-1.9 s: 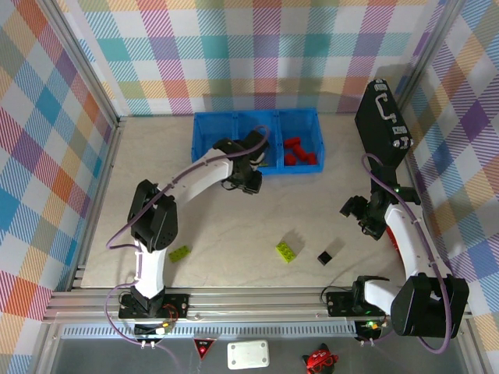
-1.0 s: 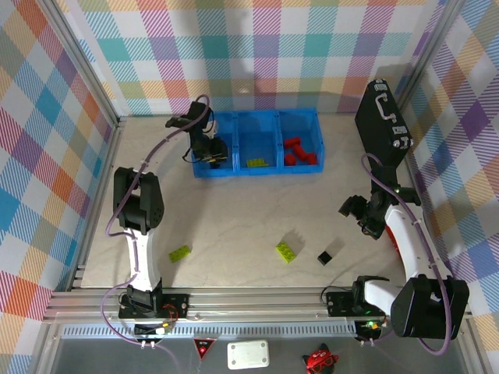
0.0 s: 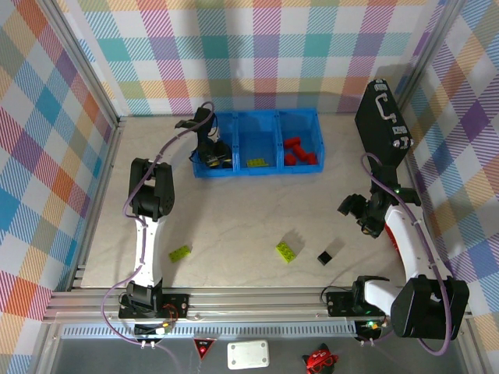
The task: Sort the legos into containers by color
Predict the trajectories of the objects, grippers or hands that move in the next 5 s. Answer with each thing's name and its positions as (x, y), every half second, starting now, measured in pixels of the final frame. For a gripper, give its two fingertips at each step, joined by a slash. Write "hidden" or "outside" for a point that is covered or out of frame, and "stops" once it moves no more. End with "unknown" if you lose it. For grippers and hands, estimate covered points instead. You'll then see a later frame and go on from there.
black lego brick: (324, 258) (324, 258) (324, 258) (324, 258) (324, 258) (324, 258) (323, 257) (307, 232) (259, 224) (239, 225) (239, 226)
robot's left gripper: (218, 163)/(228, 160) (216, 159)/(226, 156) (207, 169)/(217, 166) (196, 189)/(207, 187) (194, 191)/(206, 190) (194, 192)/(205, 191) (194, 192)/(205, 192) (194, 191)/(206, 192) (178, 200)/(191, 200) (168, 205)/(182, 203) (179, 208)/(192, 206)
robot's right gripper: (344, 213)/(363, 228) (335, 212)/(352, 226) (327, 223)/(343, 235) (323, 241)/(341, 253) (318, 250)/(336, 261) (319, 255)/(333, 263) (321, 255)/(331, 261) (303, 229)/(313, 233) (250, 220)/(260, 219) (234, 225)/(245, 223) (234, 221)/(247, 220)

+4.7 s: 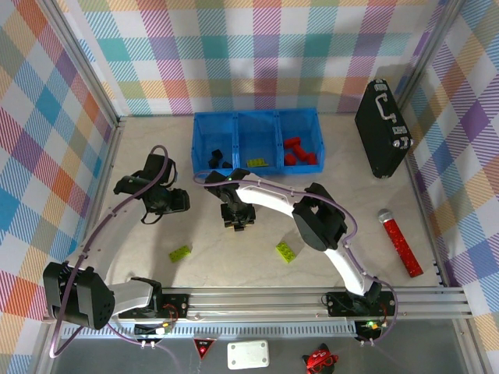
black lego brick: (239, 226) (239, 226) (238, 224) (235, 216) (232, 207) (226, 186) (220, 160) (222, 158) (226, 157) (230, 157) (231, 157)
robot's left gripper: (170, 206)/(183, 204) (192, 211)/(205, 210) (226, 212)/(239, 212) (232, 222)/(244, 222) (233, 219)/(241, 219) (218, 177)/(227, 176) (216, 155)/(225, 154) (219, 153)/(227, 152) (220, 147)/(230, 147) (220, 152)/(230, 152) (214, 154)/(225, 153)
robot's right gripper: (233, 225)/(245, 224) (244, 218)/(258, 217) (290, 213)/(305, 216) (296, 211)/(311, 214) (296, 211)/(311, 214) (298, 212)/(313, 216) (306, 218)/(322, 222) (312, 222)/(327, 226) (312, 222)/(327, 226) (306, 223)/(321, 226) (295, 230)/(309, 231)

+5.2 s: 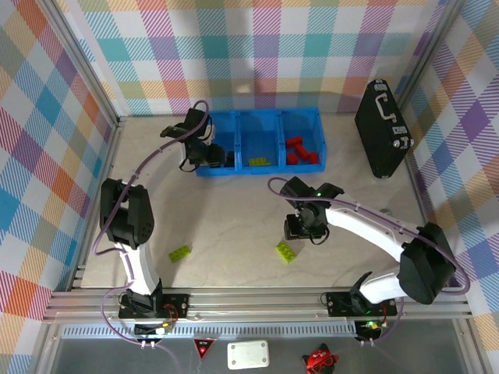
lime green lego brick: (285, 252) (285, 252) (285, 252) (284, 253) (283, 254) (280, 240) (275, 216) (270, 192) (263, 169) (255, 157) (253, 156)
robot's left gripper: (210, 162)/(221, 161) (194, 186)/(206, 186) (190, 187)/(202, 188) (190, 186)/(202, 188) (190, 185)/(203, 187) (190, 185)/(203, 187) (185, 189)/(197, 191) (181, 195)/(194, 197) stops
robot's right gripper: (291, 236)/(305, 236) (280, 244)/(293, 239) (274, 248)/(288, 242) (273, 252)/(287, 245) (275, 252)/(285, 247) (274, 249)/(283, 245) (266, 222)/(275, 219) (264, 187)/(274, 185) (258, 159)/(267, 158) (249, 147)/(258, 147) (249, 142)/(257, 142)

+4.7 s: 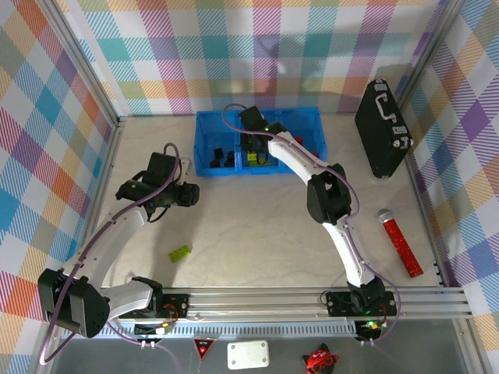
robot's left gripper: (181, 191)/(194, 193) (182, 192)/(195, 194) (182, 193)/(196, 195) (184, 201)/(198, 203) (177, 216)/(198, 213) (171, 246)/(195, 238) (174, 248)/(197, 238) (182, 251)/(204, 243) (172, 255)/(197, 246) (170, 263)/(193, 253) (175, 263)/(191, 256)
robot's right gripper: (248, 145)/(257, 145) (249, 143)/(258, 143) (248, 145)/(260, 144) (247, 138)/(261, 138) (256, 166)/(271, 166) (263, 184)/(278, 185) (267, 188)/(282, 189) (269, 191)/(283, 191) stops

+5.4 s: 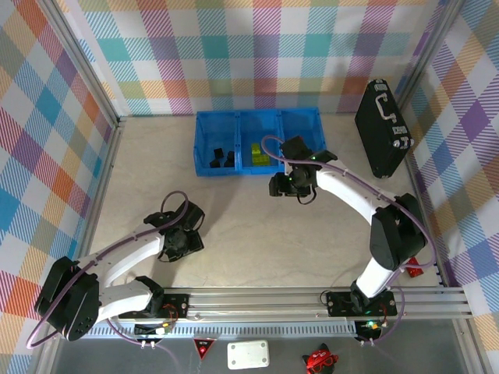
blue three-compartment bin: (260, 142) (260, 142) (260, 142) (260, 142) (260, 142) (260, 142) (260, 142) (257, 146) (253, 152) stops
robot's left gripper: (180, 253)/(195, 247) (206, 220)/(221, 216) (238, 181)/(252, 179) (251, 156)/(266, 154) (251, 142)/(266, 141) (251, 139)/(266, 139) (249, 142)/(267, 142) (246, 145)/(268, 145) (243, 139)/(269, 140) (230, 146)/(256, 146) (164, 176)/(191, 169)
robot's right gripper: (274, 193)/(288, 193) (284, 199)/(299, 199) (296, 204)/(312, 204) (304, 203)/(320, 203) (309, 205)/(326, 205) (314, 212)/(331, 213) (319, 213)/(337, 214) (321, 210)/(347, 210) (323, 202)/(355, 202) (326, 195)/(357, 197) (335, 193)/(364, 197)

